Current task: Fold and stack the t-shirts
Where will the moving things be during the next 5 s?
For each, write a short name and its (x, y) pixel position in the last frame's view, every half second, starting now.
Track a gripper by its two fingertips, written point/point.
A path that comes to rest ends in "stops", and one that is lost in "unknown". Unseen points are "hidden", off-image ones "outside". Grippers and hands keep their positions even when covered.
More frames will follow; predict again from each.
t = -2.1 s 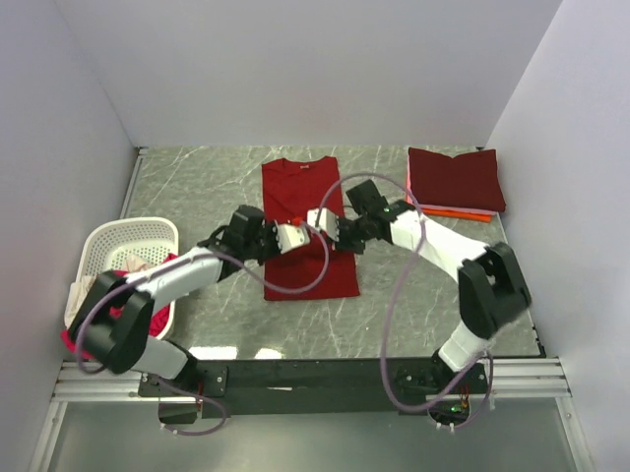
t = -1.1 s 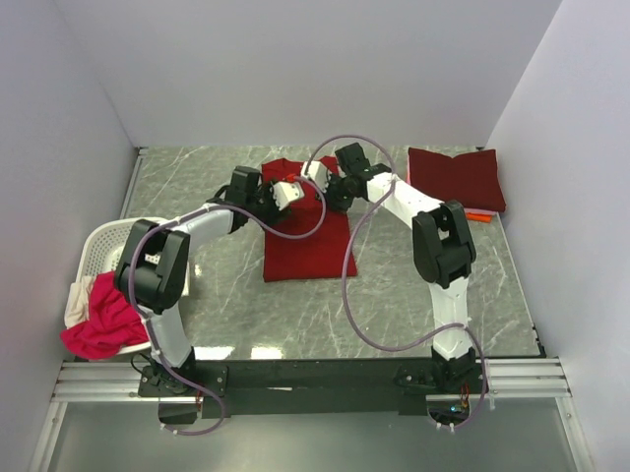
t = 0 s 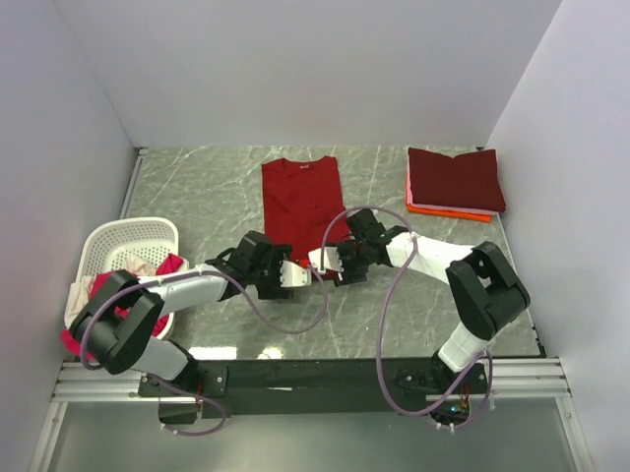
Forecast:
dark red t-shirt: (307, 220) (306, 222) (308, 241) (310, 234) (307, 220) (307, 211) (307, 211) (309, 212) (311, 213) stops
robot's left gripper: (281, 258)/(282, 286) (277, 267)/(277, 267) (288, 303)/(288, 303) (274, 238)/(274, 238) (275, 200)/(275, 200) (259, 172)/(280, 189) (273, 163)/(290, 166) (288, 213)/(293, 213) (291, 216)/(297, 215) stops
robot's right gripper: (343, 279)/(338, 259) (342, 265)/(342, 265) (358, 298)/(358, 298) (341, 223)/(341, 223) (337, 193)/(337, 193) (333, 183)/(347, 163) (342, 185)/(361, 182) (332, 193)/(351, 197) (327, 198)/(339, 201) (340, 191)/(358, 191) (333, 195)/(347, 196)

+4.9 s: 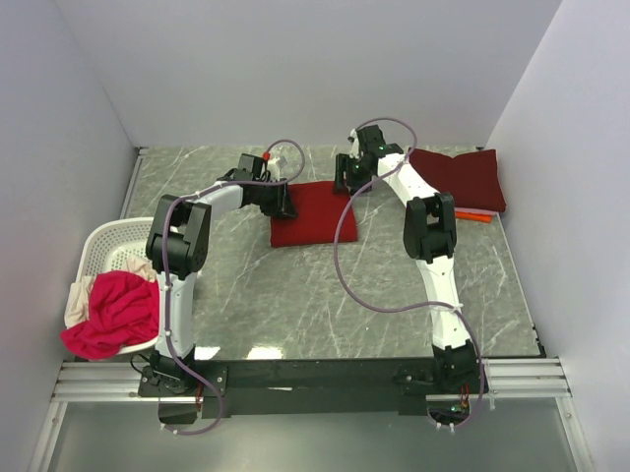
dark red t-shirt: (313, 214) (314, 215) (339, 201) (388, 182) (412, 165) (419, 162) (431, 164) (444, 173) (448, 176) stops
robot's left gripper: (292, 216)/(298, 216) (293, 217)/(299, 217) (245, 175)/(263, 177) (227, 219)/(245, 222) (225, 215)/(243, 218) (224, 214)/(243, 218) (224, 214)/(243, 218) (224, 214)/(243, 218) (224, 214)/(243, 218) (221, 213)/(241, 217) (193, 204)/(225, 201)
robot's right gripper: (333, 193)/(349, 195) (339, 199)/(339, 199) (369, 178)/(369, 178) (397, 150)/(397, 150) (417, 128)/(417, 128) (428, 120)/(428, 120) (451, 120)/(451, 120) (459, 134)/(459, 134) (466, 141)/(483, 130) (443, 148)/(468, 136) (407, 184)/(433, 174)

